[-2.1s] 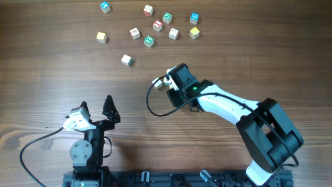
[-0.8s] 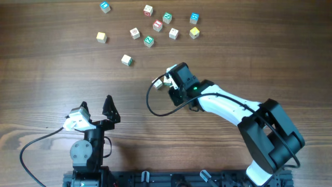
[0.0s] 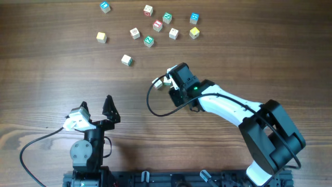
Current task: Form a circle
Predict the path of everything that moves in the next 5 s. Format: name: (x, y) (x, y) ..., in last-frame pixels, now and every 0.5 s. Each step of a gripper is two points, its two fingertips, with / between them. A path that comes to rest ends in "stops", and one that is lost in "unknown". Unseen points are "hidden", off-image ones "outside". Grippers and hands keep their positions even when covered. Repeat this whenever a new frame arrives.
white block with green side: (127, 60) (127, 60) (127, 60) (127, 60) (127, 60) (127, 60) (127, 60) hidden hidden (147, 88) hidden
robot's left gripper: (85, 102)/(109, 96) (85, 102)/(109, 96) (85, 102)/(109, 96) (85, 102)/(109, 96) (88, 99)/(112, 95) (87, 28)/(114, 20) (111, 54)/(124, 52) (122, 61)/(131, 63) (124, 59)/(130, 60) (129, 66)/(135, 67) (151, 98)/(157, 99)
robot's right gripper: (174, 93)/(180, 90) (168, 91)/(181, 83) (215, 55)/(238, 54) stops

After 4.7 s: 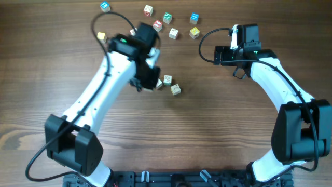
white block with green side: (147, 88) hidden hidden hidden hidden hidden hidden (158, 95) stops
robot's left gripper: (145, 83)/(151, 85) (152, 100)/(158, 101) (150, 99)/(160, 102) (152, 97)/(161, 100) (154, 95)/(160, 98) (153, 95)/(161, 98) (154, 95)/(160, 99) (151, 89)/(163, 94) (89, 72)/(112, 60) stops

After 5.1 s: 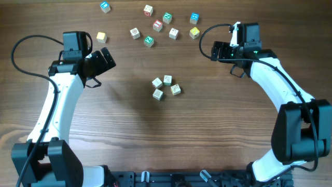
green letter Z block: (149, 41) (149, 41) (149, 41) (149, 41) hidden (149, 41) (149, 41) (159, 51) (173, 65) (177, 117) hidden
robot's right gripper: (213, 50)/(236, 52) (213, 50)/(235, 52) (212, 49)/(235, 52) outside (141, 39)/(154, 26) (145, 45)/(155, 34) (144, 45)/(153, 37) (147, 39)/(152, 36) (170, 46)/(176, 43) (172, 119)/(178, 117) (167, 114)/(180, 110)

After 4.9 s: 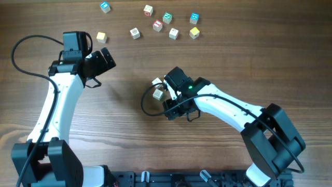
green letter Z block: hidden (171, 114) (170, 110) (170, 107) (170, 105) (169, 103) hidden hidden (169, 98) stops
robot's left gripper: (88, 72)/(110, 60) (88, 72)/(110, 60) (88, 72)/(110, 60) (88, 72)/(110, 60) (88, 72)/(110, 60) (88, 72)/(110, 60) (88, 72)/(110, 60) (88, 72)/(110, 60) (88, 72)/(110, 60) (115, 60)/(115, 60) (138, 64)/(138, 64)
robot's right gripper: (166, 115)/(179, 110) (171, 116)/(178, 113) (169, 112)/(178, 108) (175, 116)/(175, 116) (173, 113)/(173, 113) (174, 116)/(174, 116) (169, 107)/(170, 107) (172, 93)/(172, 93) (222, 55)/(247, 57) stops

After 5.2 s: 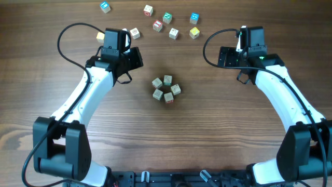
robot's left gripper: (137, 58)/(137, 58) (138, 71)/(138, 71) (160, 70)/(160, 70) (170, 63)/(170, 63) (172, 65)/(172, 65) (170, 70)/(170, 70) (170, 71)/(170, 71) (168, 73)/(168, 73) (168, 74)/(169, 74) (155, 65)/(157, 65) (154, 72)/(154, 72)
robot's right gripper: (222, 55)/(247, 57) (222, 55)/(247, 57) (227, 45)/(252, 49) (260, 47)/(283, 59) stops

